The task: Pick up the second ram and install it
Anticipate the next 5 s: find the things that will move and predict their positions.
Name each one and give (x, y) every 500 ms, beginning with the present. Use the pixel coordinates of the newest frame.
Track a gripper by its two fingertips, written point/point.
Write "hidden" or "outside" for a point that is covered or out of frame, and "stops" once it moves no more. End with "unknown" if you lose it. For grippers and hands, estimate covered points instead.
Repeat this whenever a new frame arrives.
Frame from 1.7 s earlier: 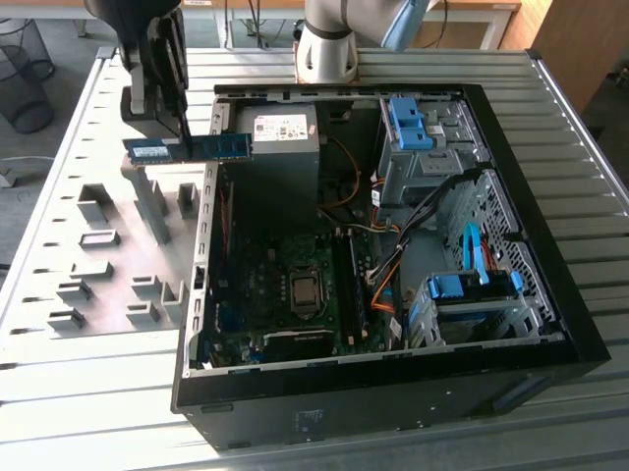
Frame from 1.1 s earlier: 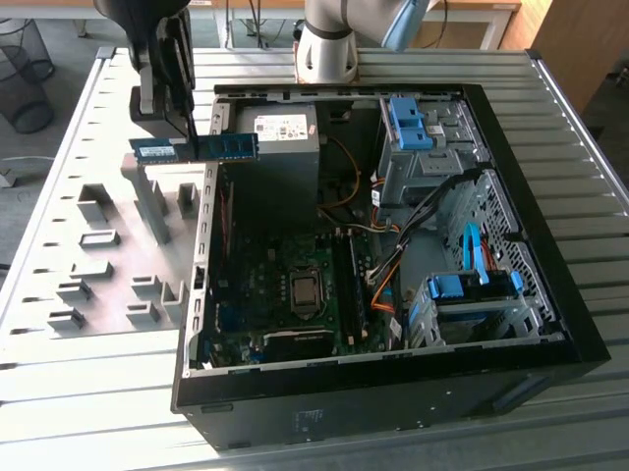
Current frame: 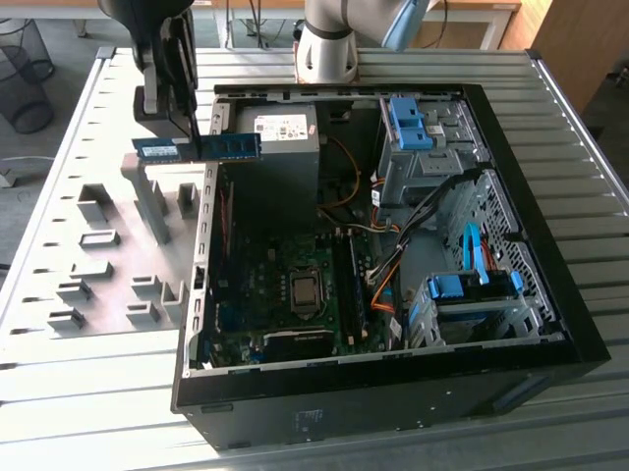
blue RAM stick: (198, 149) (202, 148) (204, 148) (204, 148) (206, 148) (207, 148) (210, 148) (214, 148) (217, 148) (222, 148) (227, 148)
black robot gripper: (191, 158)/(193, 152) (195, 157)/(197, 151) (197, 157)/(199, 151) (198, 157)/(200, 151) (199, 157)/(201, 151) (200, 157)/(202, 151) (203, 157)/(205, 151) (207, 157)/(209, 151) (211, 157)/(213, 151) (215, 156)/(217, 150) (220, 156)/(222, 150)

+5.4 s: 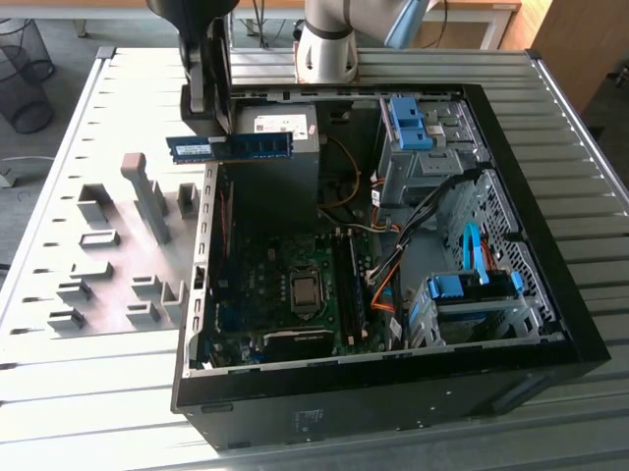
blue RAM stick: (231, 148) (235, 148) (239, 147) (245, 147) (251, 147) (258, 147) (266, 146) (273, 146) (279, 146) (284, 146) (291, 146)
black robot gripper: (223, 156)/(225, 150) (227, 156)/(229, 150) (232, 156)/(234, 150) (238, 156)/(240, 150) (244, 155)/(245, 149) (251, 155)/(252, 149) (259, 155)/(260, 149) (266, 155)/(267, 149) (273, 155)/(274, 149) (279, 154)/(279, 148) (285, 154)/(285, 148)

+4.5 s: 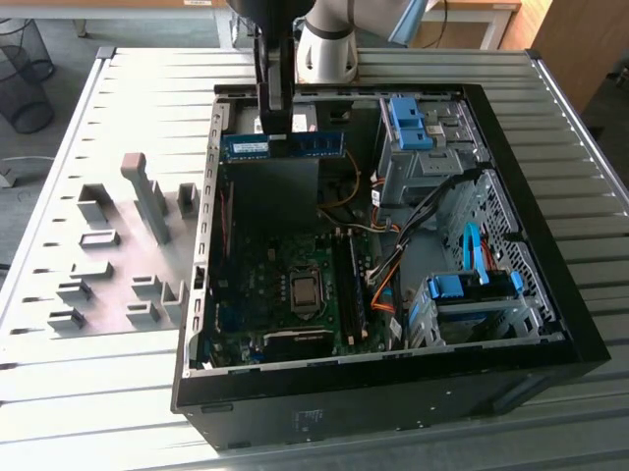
blue RAM stick: (284, 146) (291, 146) (297, 145) (304, 145) (312, 145) (318, 145) (323, 145) (328, 144) (332, 144) stops
black robot gripper: (279, 154)/(279, 148) (285, 154)/(285, 148) (292, 154)/(292, 148) (299, 154)/(299, 148) (307, 153)/(307, 147) (313, 153)/(313, 147) (318, 153)/(318, 147) (324, 153)/(324, 147) (328, 153)/(328, 147) stops

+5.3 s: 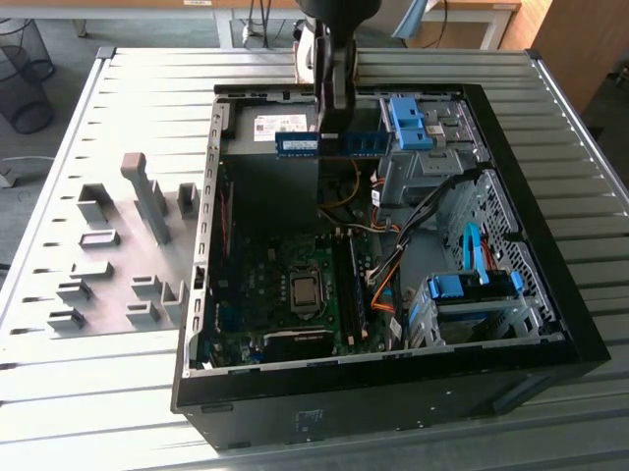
blue RAM stick: (334, 145) (334, 146) (334, 146) (334, 148) (333, 151) (333, 155) stops

